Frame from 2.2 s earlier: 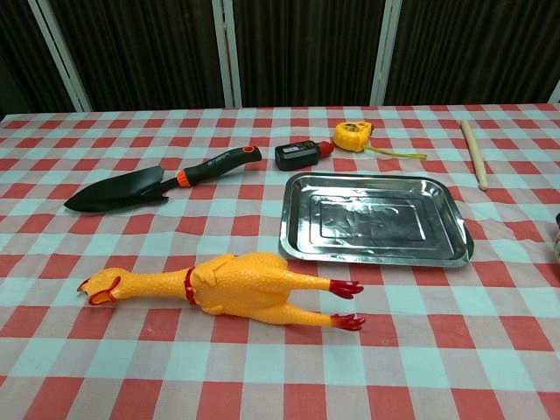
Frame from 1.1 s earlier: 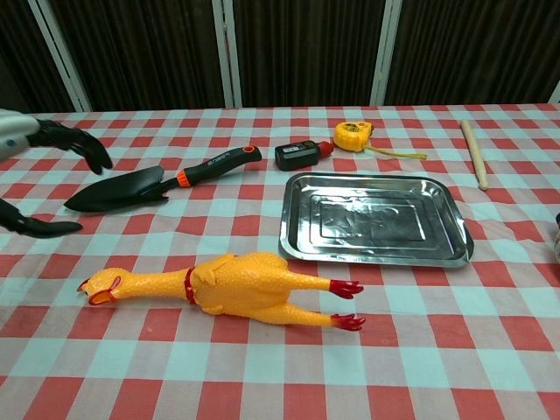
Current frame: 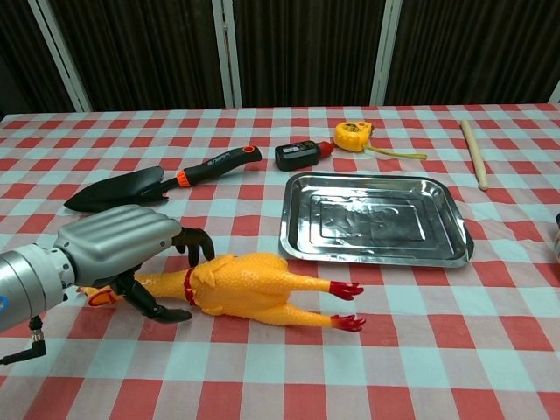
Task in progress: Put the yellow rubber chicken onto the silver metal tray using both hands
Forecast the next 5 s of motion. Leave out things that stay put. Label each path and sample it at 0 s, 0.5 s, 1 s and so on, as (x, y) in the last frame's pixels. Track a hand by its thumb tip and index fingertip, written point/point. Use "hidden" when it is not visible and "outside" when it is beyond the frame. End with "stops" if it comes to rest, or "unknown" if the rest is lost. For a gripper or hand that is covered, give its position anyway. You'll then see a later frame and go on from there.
yellow rubber chicken: (226, 288) (243, 276) (269, 194) (313, 125) (376, 105) (406, 106) (404, 123) (405, 131) stops
left robot hand: (192, 316)/(211, 260) (212, 290)/(219, 250) (237, 206)/(241, 165) (281, 135)/(283, 92) (345, 111)/(346, 70) (374, 112)/(373, 70) (371, 130)/(373, 87) (373, 139)/(376, 95) stops
right robot hand: outside outside outside outside (536, 137)/(468, 54) (485, 157)/(421, 70) (455, 163)/(400, 85) (443, 165)/(408, 97) (443, 162)/(422, 103) (445, 159)/(429, 104) (443, 158)/(428, 102)

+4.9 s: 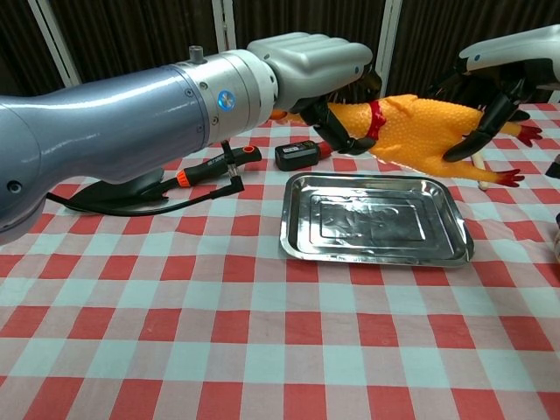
yellow rubber chicken: (407, 131) (408, 133) (401, 129) (404, 132) (409, 138) (413, 139) (417, 135) (411, 136) (394, 141) (359, 147) (353, 178)
left robot hand: (375, 142)/(377, 99) (374, 139)/(376, 96) (369, 135)/(370, 93) (372, 139)/(376, 97) (378, 144)/(382, 102) (381, 145)/(384, 103) (384, 144)/(386, 102) (377, 145)/(380, 102) (362, 148)/(363, 105) (327, 157)/(325, 119) (325, 189)/(325, 156)
right robot hand: (443, 157)/(428, 102) (446, 162)/(429, 104) (459, 155)/(417, 99) (463, 156)/(426, 105) (462, 158)/(432, 113) (461, 153)/(435, 110) (462, 146)/(441, 103) (473, 148)/(446, 100) (512, 165)/(457, 93) outside outside

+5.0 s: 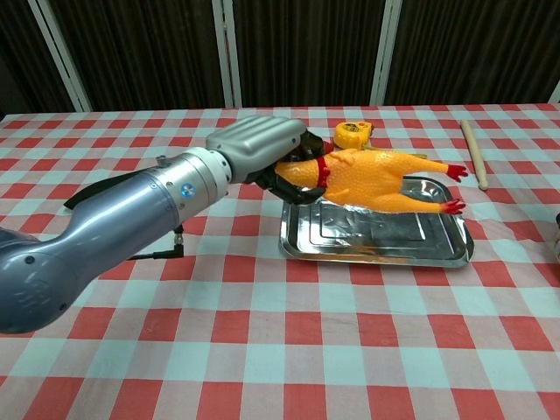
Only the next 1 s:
yellow rubber chicken: (353, 178) (388, 195) (372, 233)
left robot hand: (325, 189)/(325, 156) (364, 208)/(357, 174) (359, 220)/(370, 136)

